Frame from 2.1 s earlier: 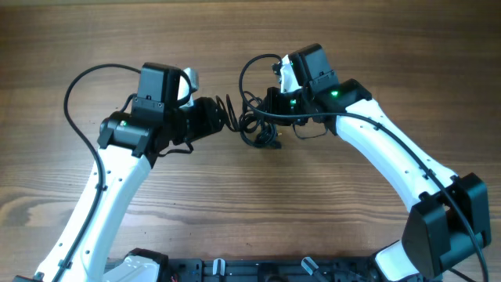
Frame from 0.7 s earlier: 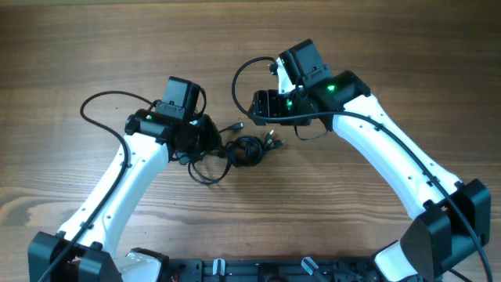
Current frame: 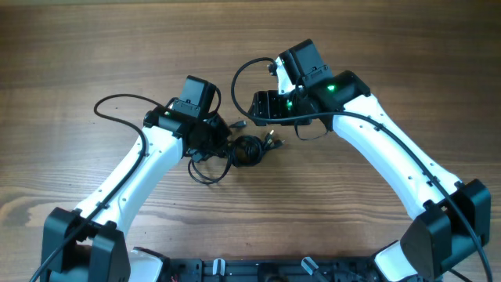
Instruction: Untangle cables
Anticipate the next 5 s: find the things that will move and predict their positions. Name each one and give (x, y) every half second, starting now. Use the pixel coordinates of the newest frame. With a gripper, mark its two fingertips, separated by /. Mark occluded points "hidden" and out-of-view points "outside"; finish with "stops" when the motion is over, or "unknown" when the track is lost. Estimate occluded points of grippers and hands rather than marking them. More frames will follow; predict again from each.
tangled black cables: (235, 153) (235, 151) (241, 144) (242, 143) (241, 139) (257, 127) (274, 115) (270, 121) (262, 132) (267, 137) (269, 140)
robot's left gripper: (222, 142)/(224, 141) (224, 139)/(224, 139) (228, 125)/(228, 125) (231, 125)/(231, 125) (228, 124)/(228, 124) (228, 125)/(228, 124) (208, 135)/(208, 135) (211, 116)/(216, 111) (218, 84)/(227, 80) (250, 101)/(255, 101) (250, 118)/(255, 118)
robot's right gripper: (249, 115)/(278, 115) (247, 126)/(271, 123) (237, 133)/(247, 127) (237, 135)/(241, 132) (232, 131)/(234, 130) (229, 135)/(229, 135) (277, 82)/(277, 82) (263, 111)/(263, 111) stops

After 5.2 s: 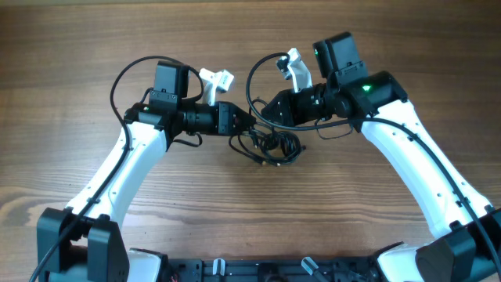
tangled black cables: (270, 142) (269, 136) (264, 136) (263, 131) (243, 122) (229, 128) (214, 128) (221, 154) (219, 156) (221, 159) (224, 158)
robot's left gripper: (249, 121)/(254, 121) (257, 135)/(261, 135) (250, 117)/(253, 116) (248, 115)/(248, 115) (236, 113)/(236, 112) (227, 111)/(227, 111) (203, 100)/(203, 99) (202, 131)/(207, 128) (176, 137)/(201, 121) (190, 129)/(208, 122) (198, 130)/(210, 126)
robot's right gripper: (263, 113)/(264, 113) (261, 82)/(261, 82) (269, 100)/(269, 100) (260, 96)/(260, 96) (250, 110)/(250, 110) (232, 154)/(232, 153) (219, 161)/(222, 151) (229, 116)/(266, 108) (230, 125)/(255, 118) (221, 144)/(235, 141) (229, 144)/(230, 144)

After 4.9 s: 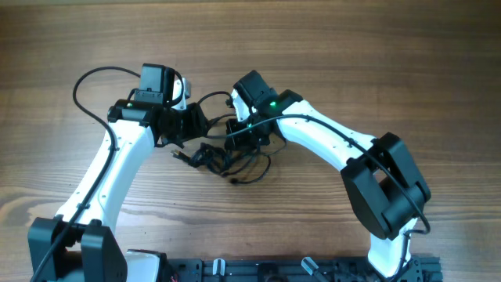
tangled black cables: (222, 159) (229, 155) (231, 154) (233, 154) (224, 139) (219, 132) (218, 134) (218, 133) (233, 111) (235, 100) (248, 109)
robot's left gripper: (197, 129)/(209, 125) (207, 148)/(217, 138) (217, 151)/(223, 141) (219, 145)/(219, 144) (218, 114)/(218, 114) (194, 122)/(194, 122) (206, 126)/(206, 126) (206, 125)/(206, 125) (213, 111)/(213, 111) (209, 104)/(209, 104) (134, 70)/(134, 70)
robot's right gripper: (227, 146)/(228, 146) (232, 141)/(233, 141) (232, 141)/(233, 141) (236, 138)/(237, 138) (252, 126)/(253, 126) (233, 108)/(247, 102) (217, 134)/(231, 122) (227, 129)/(228, 128) (254, 102)/(255, 102) (256, 103)/(257, 103) (296, 121)/(297, 121)

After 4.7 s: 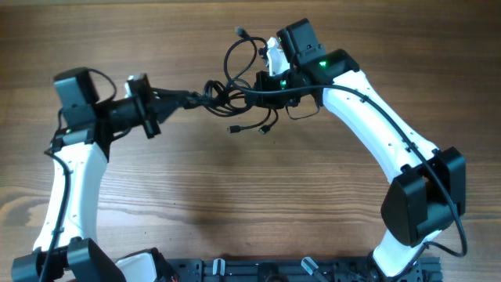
tangled black cables: (234, 98) (254, 115) (253, 123) (250, 129) (250, 130) (250, 130) (248, 128) (242, 121) (240, 117) (248, 119) (257, 122)
robot's left gripper: (187, 95)/(187, 94) (141, 70)/(140, 70) (212, 114)/(215, 112) (223, 119)/(245, 122) (224, 125)/(243, 136) (224, 119)/(246, 133) (238, 121)/(239, 121) (216, 108)/(216, 108) (184, 98)/(184, 98) (222, 120)/(222, 120) (223, 125)/(233, 119)
robot's right gripper: (251, 101)/(252, 101) (287, 121)/(289, 121) (272, 119)/(273, 119) (262, 126)/(262, 126) (262, 126)/(262, 126) (262, 126)/(262, 126) (263, 125)/(264, 125) (262, 117)/(263, 117) (276, 121)/(277, 121) (264, 124)/(275, 125) (269, 109)/(287, 110)

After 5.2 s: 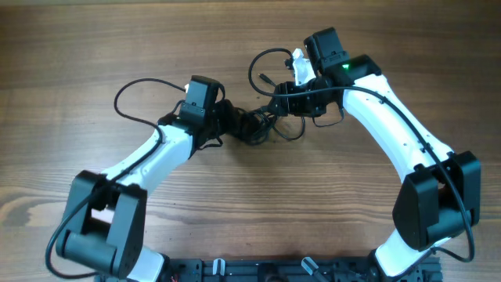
tangled black cables: (261, 123) (258, 121) (254, 118) (249, 114) (245, 110) (236, 96) (223, 124) (220, 129) stops
robot's left gripper: (227, 120)/(239, 114) (231, 122)/(237, 119) (234, 120)/(234, 120) (226, 124)/(226, 124) (224, 114)/(224, 114) (228, 95)/(228, 94) (233, 107)/(234, 106) (202, 117)/(215, 118) (203, 117)/(217, 120) (205, 119)/(217, 126) (209, 123)/(221, 131)
robot's right gripper: (269, 109)/(288, 110) (269, 109)/(288, 110) (269, 110)/(288, 110) (249, 111)/(263, 110) (234, 100)/(242, 104) (237, 102)/(245, 107) (249, 97)/(258, 102) (250, 104)/(263, 108) (251, 108)/(265, 112) stops

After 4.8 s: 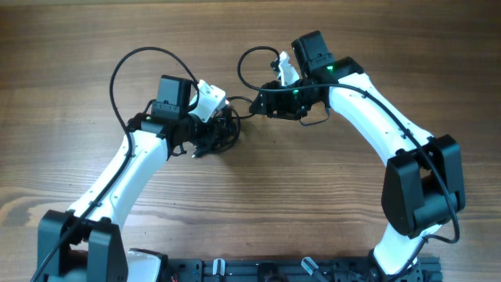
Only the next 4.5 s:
tangled black cables: (220, 129) (220, 127) (218, 125) (218, 125) (218, 124) (218, 106) (225, 126) (224, 125) (230, 95) (250, 101)
robot's left gripper: (207, 121)/(220, 129) (206, 127)/(216, 134) (213, 126)/(213, 126) (201, 119)/(211, 130) (197, 120)/(202, 126) (202, 107)/(202, 108) (220, 123)/(220, 123) (219, 110)/(219, 110) (146, 68)/(146, 68) (156, 108)/(156, 108)
robot's right gripper: (251, 110)/(267, 114) (251, 112)/(267, 115) (247, 111)/(262, 114) (246, 111)/(261, 114) (246, 112)/(261, 114) (233, 110)/(246, 111) (229, 107)/(239, 106) (244, 111)/(245, 111) (273, 106)/(274, 106) (315, 95)/(315, 95)

